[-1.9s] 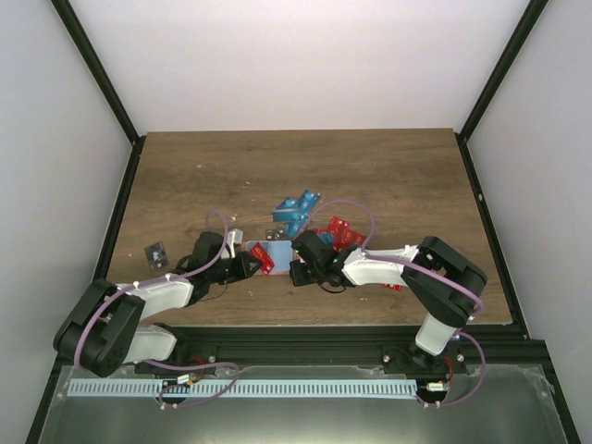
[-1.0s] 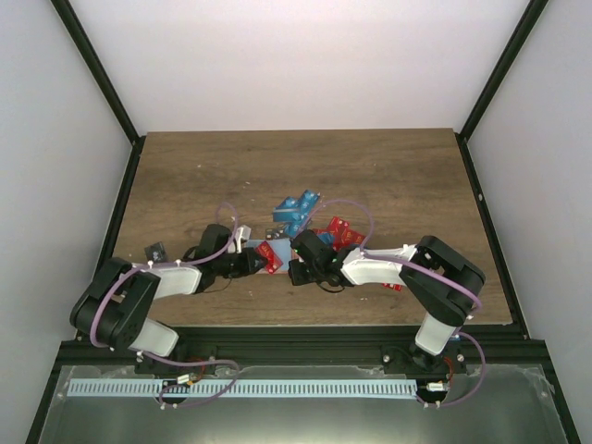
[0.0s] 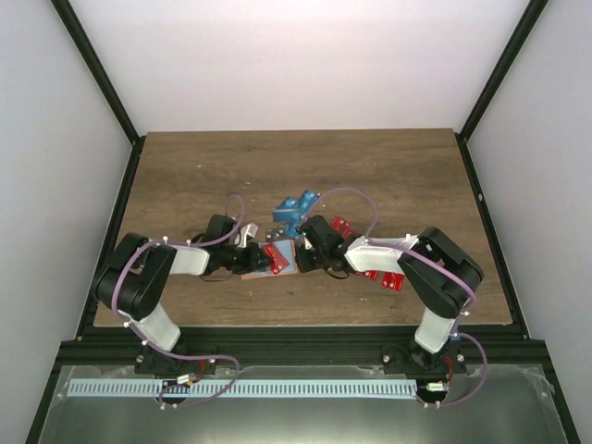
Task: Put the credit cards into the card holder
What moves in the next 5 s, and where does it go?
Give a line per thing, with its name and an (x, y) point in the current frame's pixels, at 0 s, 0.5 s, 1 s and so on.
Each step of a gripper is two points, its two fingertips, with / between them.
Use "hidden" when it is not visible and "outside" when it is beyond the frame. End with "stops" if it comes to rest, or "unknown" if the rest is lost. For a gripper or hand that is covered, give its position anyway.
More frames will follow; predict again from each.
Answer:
red credit card: (275, 258) (280, 264) (281, 272) (280, 276) (278, 278) (275, 279) (273, 280) (271, 281) (273, 282) (278, 279) (282, 277)
pink card holder: (269, 259) (273, 267) (275, 275) (277, 279) stops
robot's left gripper: (272, 261)/(272, 261) (278, 268)/(278, 268) (278, 279)/(278, 279) (277, 279)/(277, 279) (276, 280)/(276, 280) (271, 281)/(271, 281) (270, 281)/(270, 281) (268, 285)/(268, 285) (270, 284)/(270, 284) (277, 280)/(277, 280) (280, 278)/(280, 278)

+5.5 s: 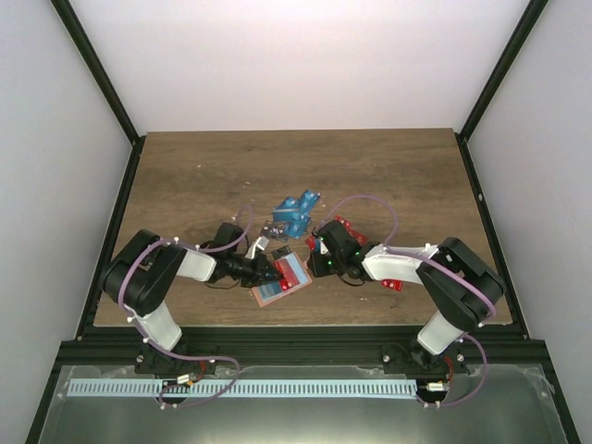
pink card holder: (281, 278) (282, 278) (282, 278) (280, 279) (276, 280) (271, 281) (271, 282) (271, 281) (270, 279) (265, 282) (263, 283)
robot's left gripper: (283, 276)/(283, 276) (287, 274)/(287, 274) (289, 273)/(290, 272) (278, 275)/(286, 271) (256, 275)/(276, 269) (232, 288)/(254, 280) (241, 285)/(262, 277) (244, 284)/(263, 275) (251, 277)/(268, 268) (266, 263)/(282, 255) (236, 272)/(258, 264)
robot's right gripper: (308, 265)/(315, 264) (300, 261)/(305, 260) (299, 261)/(304, 259) (306, 261)/(312, 260) (296, 261)/(303, 259) (287, 277)/(300, 271) (290, 278)/(299, 274) (290, 277)/(298, 274) (289, 276)/(296, 273) (283, 280)/(290, 278) (286, 276)/(293, 273)

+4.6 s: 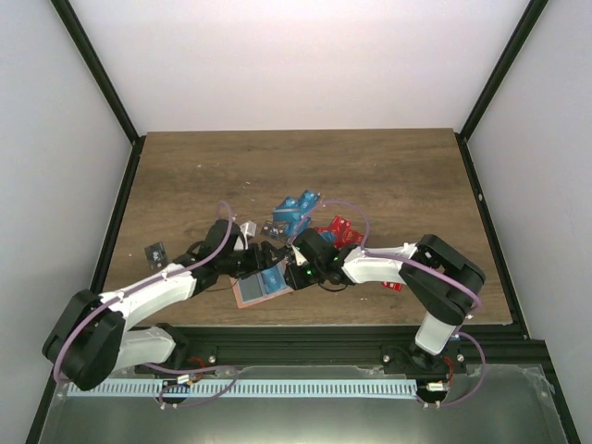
pink card holder: (263, 283) (263, 283) (264, 283) (264, 282) (269, 279) (276, 276) stops
robot's left gripper: (266, 262)/(283, 255) (230, 283)/(253, 274) (228, 292)/(250, 282) (237, 285)/(258, 276) (246, 278)/(265, 270) (260, 271)/(278, 265) (271, 269)/(289, 264) (279, 266)/(284, 265) (275, 269)/(275, 269) stops
robot's right gripper: (283, 280)/(290, 278) (284, 276)/(292, 273) (282, 282)/(290, 279) (283, 283)/(289, 281) (281, 282)/(287, 280) (282, 282)/(288, 280) (291, 271)/(299, 269) (301, 269)/(311, 266) (295, 270)/(304, 268) (281, 275)/(286, 274) (282, 280)/(287, 279)

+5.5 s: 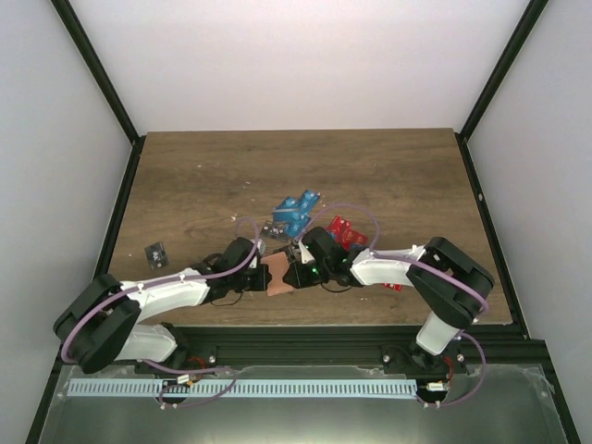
robot's right gripper: (284, 279)/(289, 278) (286, 262)/(296, 259) (293, 265)/(300, 263) (295, 263)/(298, 263) (296, 264)/(296, 264) (292, 264)/(292, 264) (287, 264)/(287, 264) (283, 268)/(283, 268) (281, 268)/(281, 268) stops

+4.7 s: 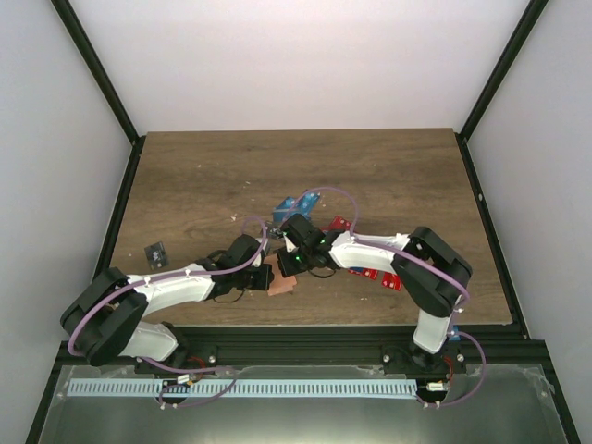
robot's right gripper: (280, 268)/(280, 268) (277, 267)/(277, 267) (278, 268)/(278, 268) (280, 270)/(280, 270) (279, 271)/(279, 271) (280, 273)/(280, 273) (280, 279)/(280, 279) (276, 287)/(283, 285) (277, 279)/(285, 277) (296, 283)/(301, 282) (296, 280)/(300, 279)

